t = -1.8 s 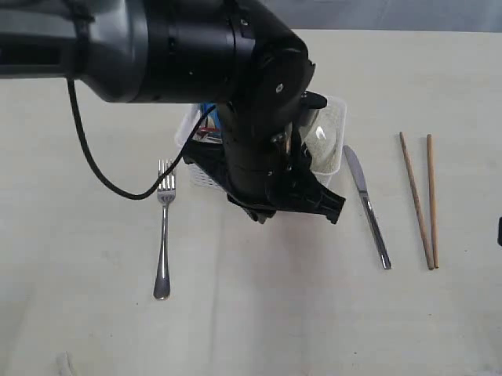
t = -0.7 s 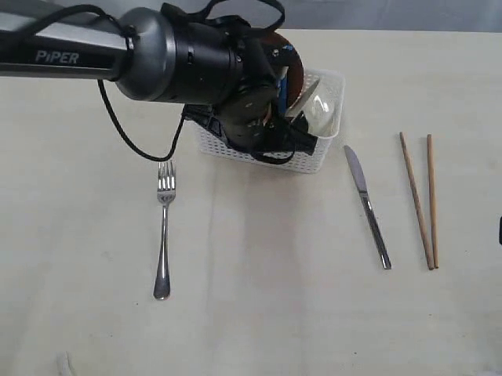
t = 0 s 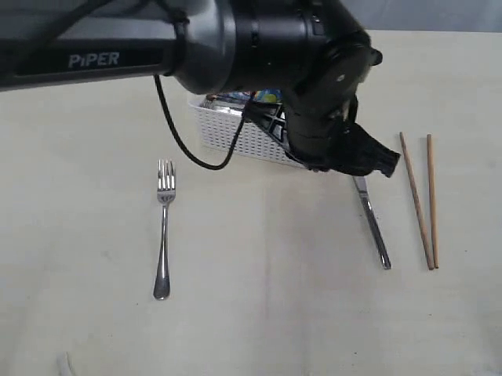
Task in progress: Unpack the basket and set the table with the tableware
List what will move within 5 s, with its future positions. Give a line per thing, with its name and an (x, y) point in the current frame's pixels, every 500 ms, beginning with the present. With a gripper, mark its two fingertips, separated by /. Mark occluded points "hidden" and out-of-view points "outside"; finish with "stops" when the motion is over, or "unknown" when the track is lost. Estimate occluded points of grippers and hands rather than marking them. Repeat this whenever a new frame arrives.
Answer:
silver table knife: (367, 207) (367, 207) (367, 207) (367, 207) (367, 207) (365, 207) (364, 207) (363, 207) (353, 206) (349, 202) (351, 209)
robot's left gripper: (323, 163)/(323, 163) (352, 200)/(376, 207) (379, 206)/(405, 213) (364, 201)/(406, 207) (364, 200)/(399, 203) (353, 202)/(386, 205) (346, 194)/(378, 197) (351, 202)/(381, 205) (349, 206)/(368, 209) (354, 208)/(362, 210) (358, 208)/(366, 211)

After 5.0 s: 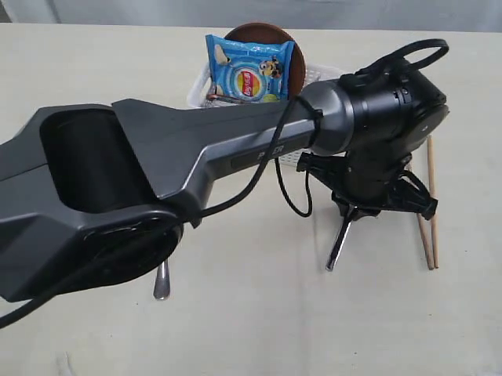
silver table knife: (351, 209) (356, 197) (301, 213) (212, 204) (166, 206) (149, 216) (132, 226) (143, 229) stops
robot's left gripper: (358, 208)/(366, 211) (361, 198)/(369, 202) (304, 214)/(311, 219) (223, 203)/(231, 207) (129, 200)/(139, 201) (126, 216)/(135, 216) (136, 227)/(144, 226) (148, 229)/(156, 229) (145, 228)/(153, 228) (139, 231)/(155, 229) (128, 233)/(162, 230)

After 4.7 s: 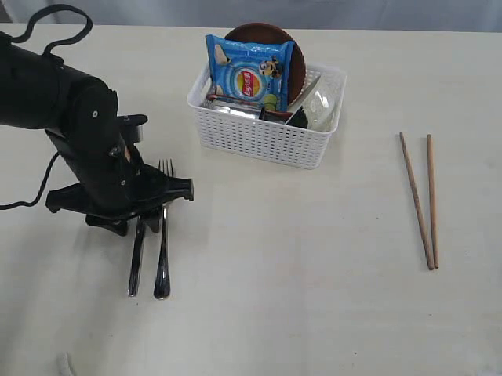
white perforated basket: (267, 112) (267, 112) (267, 112) (267, 112) (267, 112) (268, 110) (275, 103) stops
white ceramic bowl: (312, 107) (312, 107) (312, 107) (312, 107) (312, 107) hidden (317, 93) stops
shiny metal cup: (233, 116) (233, 116) (233, 116) (233, 116) (233, 116) (235, 115) (243, 110) stops
robot's left gripper: (129, 233)/(162, 230) (126, 232)/(161, 231) (126, 174)/(145, 174) (107, 110)/(107, 110) (102, 127)/(102, 127) (96, 115)/(97, 115) (97, 114)/(97, 114) (98, 114)/(98, 114) (100, 116)/(101, 116) stops
robot's right gripper: outside outside outside (467, 143)/(467, 143) (306, 46)/(306, 46) (289, 148)/(289, 148) (319, 112)/(320, 112) (269, 28)/(288, 32) (234, 52)/(255, 58) (250, 77)/(277, 82) (252, 91)/(280, 97)

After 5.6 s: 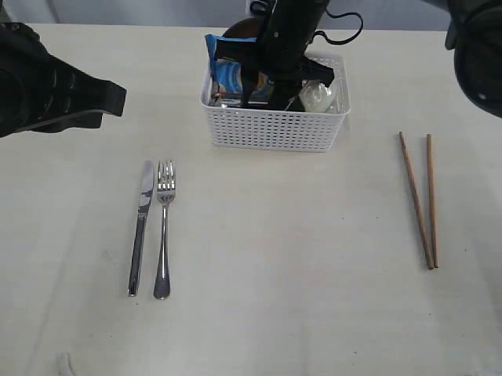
white perforated basket: (275, 103) (268, 103) (265, 103) stops
white ceramic bowl: (312, 96) (304, 96) (300, 96) (300, 96) (300, 96) (300, 96) (300, 96) (302, 98) (304, 99) (304, 99) (299, 101)
brown wooden spoon: (258, 102) (251, 99) (248, 98) (248, 98) (248, 98) (248, 98) (248, 98) (247, 98) (246, 98) stops
blue chip bag: (248, 70) (243, 69) (241, 69) (241, 69) (241, 69) (241, 69) (241, 69) (240, 69) (239, 69) (239, 69) (235, 73)
brown round plate: (261, 59) (256, 59) (253, 59) (253, 59) (253, 59) (253, 59) (253, 59) (253, 59) (253, 59) (253, 59) (248, 63)
shiny metal cup: (240, 110) (233, 108) (229, 107) (229, 107) (229, 107) (229, 107) (229, 107) (229, 107) (229, 107) (229, 107) (227, 112)
robot's right gripper: (239, 106)/(266, 113) (249, 108)/(250, 108) (243, 94)/(243, 94) (244, 50)/(257, 51) (262, 20)/(287, 16) (319, 23)/(346, 17) (292, 75)/(320, 77) (299, 93)/(326, 96) (295, 78)/(321, 82) (301, 68)/(328, 73) (304, 83)/(331, 88)

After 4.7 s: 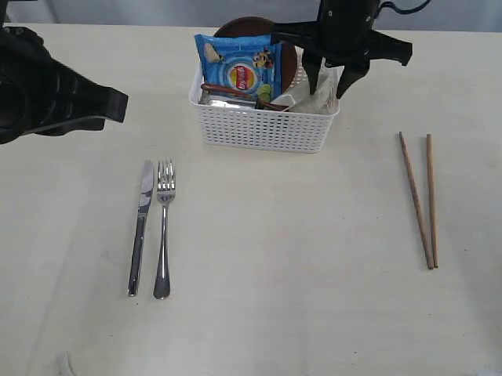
white perforated basket: (265, 103) (262, 109) (258, 115) (254, 114) (251, 110) stops
white ceramic bowl: (304, 99) (295, 103) (286, 106) (286, 85) (288, 57) (314, 27) (332, 22) (320, 108) (286, 225) (258, 231) (252, 238)
brown wooden spoon: (246, 98) (243, 104) (241, 111) (237, 99) (234, 82) (239, 88) (243, 104) (245, 110) stops
blue chip bag: (239, 69) (231, 76) (224, 84) (219, 85) (215, 85) stops
brown round plate: (253, 59) (244, 67) (235, 74) (227, 74) (220, 71) stops
shiny metal cup: (229, 107) (225, 117) (222, 127) (225, 129) (230, 128) stops
robot's right gripper: (310, 92)/(337, 96) (299, 91)/(326, 97) (310, 101)/(317, 102) (316, 81)/(320, 82) (322, 40)/(326, 40) (341, 19)/(345, 19) outside (391, 115)/(395, 114) (323, 199)/(325, 199) (293, 208)/(295, 208) (278, 220)/(288, 218)

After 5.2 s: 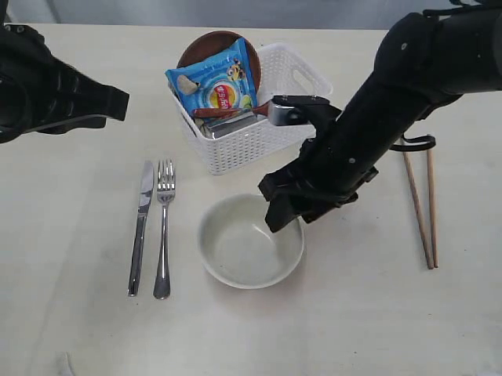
brown wooden spoon: (245, 110) (245, 110) (245, 110) (245, 110) (244, 109) (244, 108) (243, 107) (243, 107) (243, 107) (244, 106) (246, 100)
robot's right gripper: (270, 225)/(303, 218) (266, 111)/(297, 103) (236, 53)/(265, 45) (216, 102)/(239, 85) (215, 113)/(236, 93) (218, 109)/(240, 91) (249, 80)/(273, 61) (250, 96)/(278, 84) (250, 88)/(277, 89) (231, 117)/(256, 118) (219, 111)/(226, 113)

